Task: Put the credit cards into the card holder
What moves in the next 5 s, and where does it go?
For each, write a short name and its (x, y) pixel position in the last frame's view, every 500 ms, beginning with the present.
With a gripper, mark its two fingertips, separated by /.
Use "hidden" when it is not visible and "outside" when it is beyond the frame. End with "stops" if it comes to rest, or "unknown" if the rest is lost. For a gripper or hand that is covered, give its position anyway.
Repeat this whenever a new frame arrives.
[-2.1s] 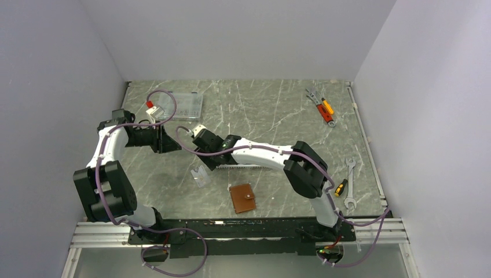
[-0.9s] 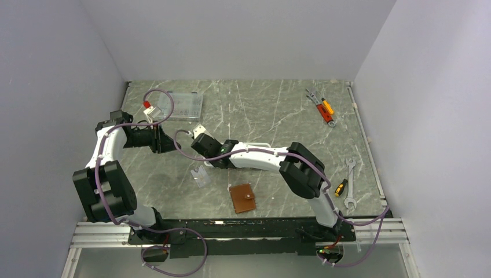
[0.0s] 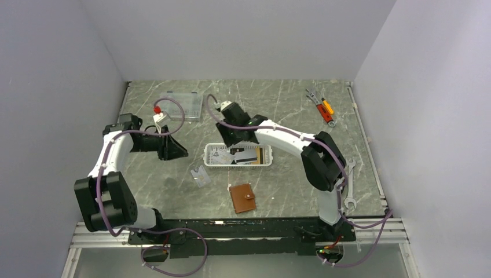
silver credit card: (221, 156) (221, 156) (221, 156) (221, 156) hidden hidden hidden (220, 155) (219, 149) (219, 141) (219, 143)
robot's left gripper: (187, 150)/(188, 153) (202, 153)/(203, 157) (215, 151)/(215, 155) (217, 155)/(217, 160) (217, 155)/(216, 160) (218, 154)/(217, 158) (217, 154)/(217, 157) (211, 145)/(212, 148) (199, 133)/(201, 137) (205, 132)/(205, 140) (208, 136)/(204, 145)
robot's right gripper: (225, 143)/(232, 139) (222, 152)/(229, 149) (222, 155)/(229, 152) (224, 156)/(230, 154) (227, 157)/(230, 156) (226, 155)/(228, 155) (224, 161)/(227, 161) (224, 159)/(224, 159) (224, 148)/(225, 148) (225, 141)/(225, 141) (222, 147)/(222, 147)

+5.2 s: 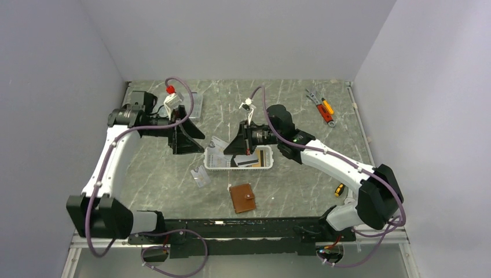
silver credit card: (219, 146) (221, 146) (220, 144) (216, 142) (212, 147) (209, 147) (211, 149) (222, 154) (234, 168) (243, 191) hidden
robot's left gripper: (205, 136)/(204, 149) (190, 128)/(203, 145) (208, 143)/(214, 157) (211, 145)/(213, 154) (210, 148)/(210, 150) (210, 151)/(210, 151) (210, 150)/(209, 154) (209, 152)/(209, 156) (214, 155)/(215, 158) (219, 172)/(221, 177) (217, 175)/(218, 180)
robot's right gripper: (224, 152)/(224, 152) (228, 154)/(228, 154) (226, 149)/(226, 149) (222, 147)/(222, 147) (215, 153)/(215, 153) (210, 152)/(211, 151) (211, 154)/(211, 154) (220, 152)/(220, 152) (240, 167)/(240, 167) (243, 194)/(243, 194) (250, 188)/(250, 188)

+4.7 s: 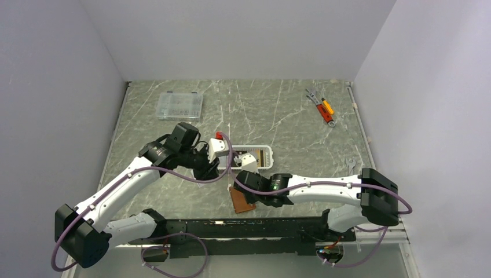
brown leather card holder: (242, 198) (242, 198) (245, 198) (247, 198) (248, 197) (245, 198) (244, 198) (244, 197) (243, 200) (242, 199) (233, 203)
silver credit card: hidden hidden hidden hidden (266, 193) (263, 197) (262, 198) (262, 200) (261, 198) (254, 197) (245, 202)
robot's left gripper: (218, 172)/(219, 177) (216, 178)/(217, 183) (227, 180)/(225, 189) (232, 202)/(225, 211) (240, 198)/(236, 202) (235, 195)/(235, 195) (227, 198)/(227, 198) (227, 202)/(227, 202) (240, 196)/(240, 196) (241, 182)/(240, 186) (230, 185)/(232, 195)
robot's right gripper: (246, 192)/(247, 192) (254, 189)/(254, 189) (262, 192)/(262, 192) (268, 191)/(268, 191) (267, 192)/(268, 192) (263, 196)/(263, 196) (263, 197)/(263, 197) (262, 199)/(262, 199) (259, 198)/(259, 198) (253, 198)/(253, 198) (243, 200)/(243, 200)

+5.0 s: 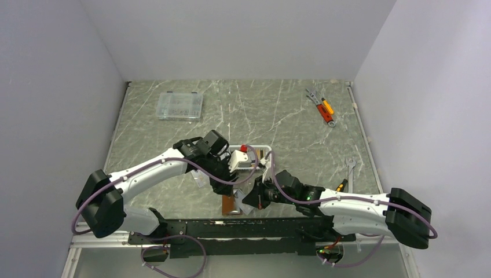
brown leather card holder: (232, 203) (225, 204) (220, 204) (210, 203) (210, 202) (212, 201) (214, 199) (214, 198) (215, 197) (220, 194) (225, 190)
silver credit card: (244, 202) (235, 202) (228, 201) (219, 201) (224, 202) (232, 203) (252, 194) (243, 188) (226, 183) hidden hidden
robot's left gripper: (229, 185)/(231, 195) (223, 182)/(226, 193) (215, 182)/(219, 192) (208, 179)/(214, 194) (198, 174)/(207, 194) (209, 167)/(217, 189) (226, 159)/(228, 181) (196, 179)/(192, 202) (180, 152)/(187, 174) (152, 132)/(167, 151) (153, 136)/(168, 155)
robot's right gripper: (243, 200)/(243, 200) (233, 201)/(233, 201) (226, 199)/(226, 199) (218, 202)/(218, 202) (223, 206)/(223, 206) (233, 204)/(233, 204) (253, 193)/(253, 193) (257, 192)/(257, 192) (226, 184)/(226, 183) (203, 191)/(203, 191) (200, 193)/(200, 193)

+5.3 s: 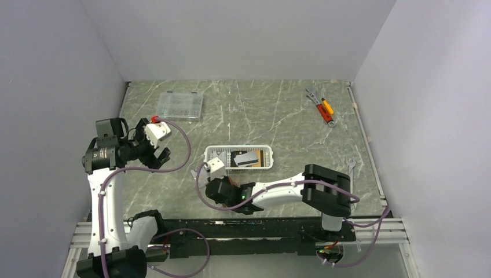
brown leather card holder: (229, 188) (241, 183) hidden (249, 183) (249, 183) (252, 183) hidden hidden (254, 176) (251, 178) (245, 180)
white plastic basket: (239, 157) (239, 154) (239, 150) stops
robot's left gripper: (155, 138)/(169, 157) (159, 140)/(172, 160) (175, 141)/(184, 162) (202, 152)/(205, 172) (224, 170)/(224, 189) (243, 172)/(242, 194) (252, 174)/(250, 196) (252, 173)/(251, 193) (249, 184)/(249, 185) (245, 185)/(245, 185) (240, 187)/(240, 187)
robot's right gripper: (214, 187)/(214, 187) (227, 177)/(227, 177) (239, 170)/(239, 170) (254, 172)/(254, 172) (270, 178)/(270, 178) (277, 180)/(277, 180) (275, 179)/(275, 179) (275, 180)/(276, 180) (275, 180)/(275, 180) (274, 181)/(275, 181) (268, 178)/(268, 178)

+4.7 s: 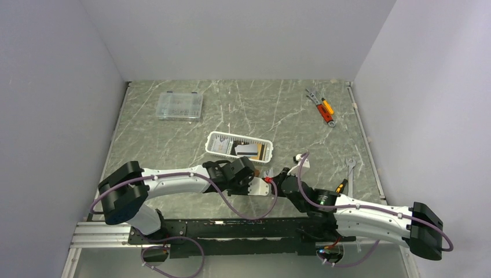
silver credit card: (270, 176) (267, 181) (260, 186) (258, 188) (255, 191) (255, 193) hidden hidden hidden hidden hidden
robot's left gripper: (242, 187)/(242, 187) (243, 185)/(243, 185) (246, 183)/(246, 183) (233, 183)/(233, 183) (235, 183)/(236, 189) (236, 179)/(237, 194) (238, 173)/(237, 196) (242, 173)/(241, 194) (242, 181)/(241, 187) (240, 182)/(240, 182) (240, 178)/(240, 178)
robot's right gripper: (270, 179)/(270, 179) (267, 176)/(267, 176) (264, 180)/(264, 180) (257, 190)/(257, 190) (257, 190)/(257, 190) (257, 182)/(257, 182) (263, 182)/(263, 183) stops

